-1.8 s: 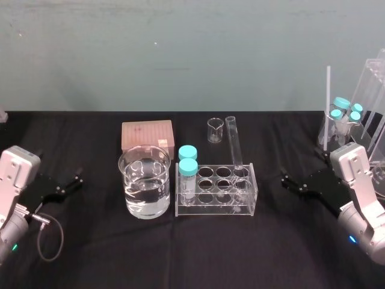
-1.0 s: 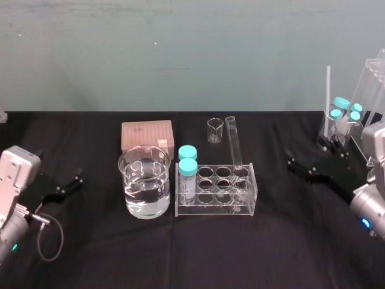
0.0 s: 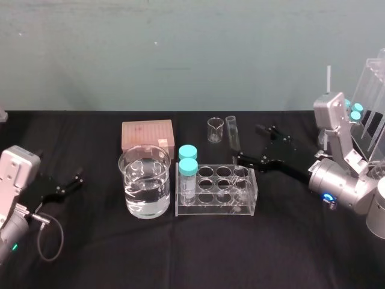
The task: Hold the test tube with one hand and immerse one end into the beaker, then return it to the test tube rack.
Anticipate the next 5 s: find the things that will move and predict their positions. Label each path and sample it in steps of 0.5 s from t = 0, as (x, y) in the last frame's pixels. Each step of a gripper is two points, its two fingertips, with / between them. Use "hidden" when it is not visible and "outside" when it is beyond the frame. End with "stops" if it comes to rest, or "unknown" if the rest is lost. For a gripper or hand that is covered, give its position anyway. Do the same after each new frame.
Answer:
glass test tube: (236, 154) (236, 154) (236, 154) (236, 154) (236, 154) (237, 152) (243, 142) (251, 112) (261, 88) (270, 79) (268, 83)
robot's right gripper: (230, 148)/(254, 128) (217, 147)/(241, 129) (215, 148)/(238, 130) (218, 145)/(235, 132) (225, 141)/(231, 136) (226, 140)/(231, 135) (235, 128)/(241, 124) (243, 94)/(249, 90) (260, 59)/(267, 54) (265, 59)/(272, 56) (261, 65)/(268, 61)

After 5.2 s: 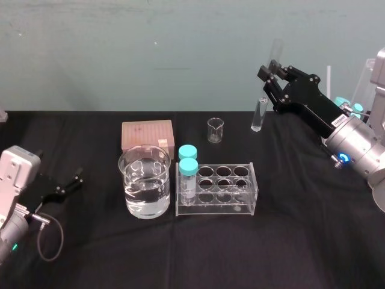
glass test tube: (267, 85) (266, 87) (256, 92) (201, 101) (147, 110) (143, 129) (146, 137) (144, 139) stops
robot's right gripper: (260, 67)/(267, 63) (259, 69)/(266, 65) (248, 73)/(255, 69) (176, 63)/(182, 57) (136, 92)/(141, 86) (130, 113)/(135, 107) (134, 121)/(139, 115) (132, 126)/(136, 120) stops

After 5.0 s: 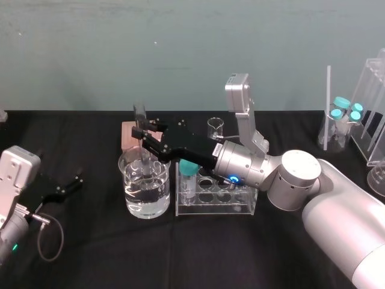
robot's right gripper: (131, 129)/(136, 123) (132, 129)/(136, 123) (131, 130)/(136, 125) (131, 132)/(136, 127) (132, 134)/(136, 128) (131, 134)/(136, 128) (132, 134)/(137, 128) stops

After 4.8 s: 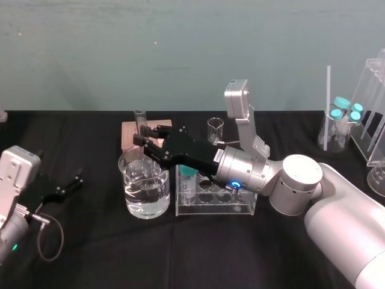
glass test tube: (145, 148) (145, 148) (145, 148) (145, 149) (145, 149) (144, 150) (146, 140) (151, 114) (156, 88) (206, 66) (238, 92)
robot's right gripper: (133, 136)/(137, 130) (133, 136)/(137, 130) (133, 137)/(137, 131) (133, 137)/(137, 131) (133, 138)/(137, 132) (132, 139)/(137, 133) (133, 139)/(137, 133) (131, 120)/(136, 113) (137, 80)/(142, 73) (196, 43)/(202, 37) (243, 79)/(250, 75)

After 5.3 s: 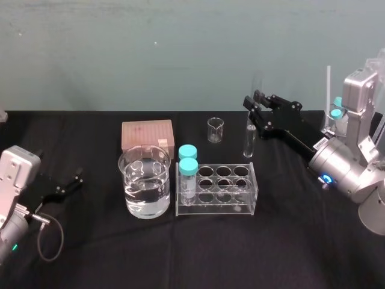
glass test tube: (253, 115) (247, 129) (245, 136) (243, 141) (242, 143) (241, 148) (241, 149) (241, 150) (240, 152) stops
robot's right gripper: (245, 97)/(252, 93) (239, 111)/(246, 107) (237, 117)/(243, 114) (235, 121)/(241, 118) (235, 124)/(241, 121) (233, 129)/(239, 126) (232, 131)/(238, 128) (232, 133)/(238, 130) (232, 136)/(238, 133) (231, 136)/(237, 133) (227, 137)/(239, 130)

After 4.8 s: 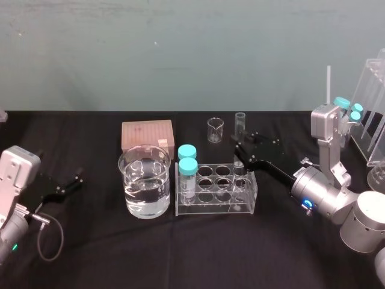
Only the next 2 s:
robot's right gripper: (230, 136)/(237, 132) (223, 139)/(243, 128) (242, 108)/(270, 94) (282, 125)/(315, 117) (278, 135)/(310, 127)

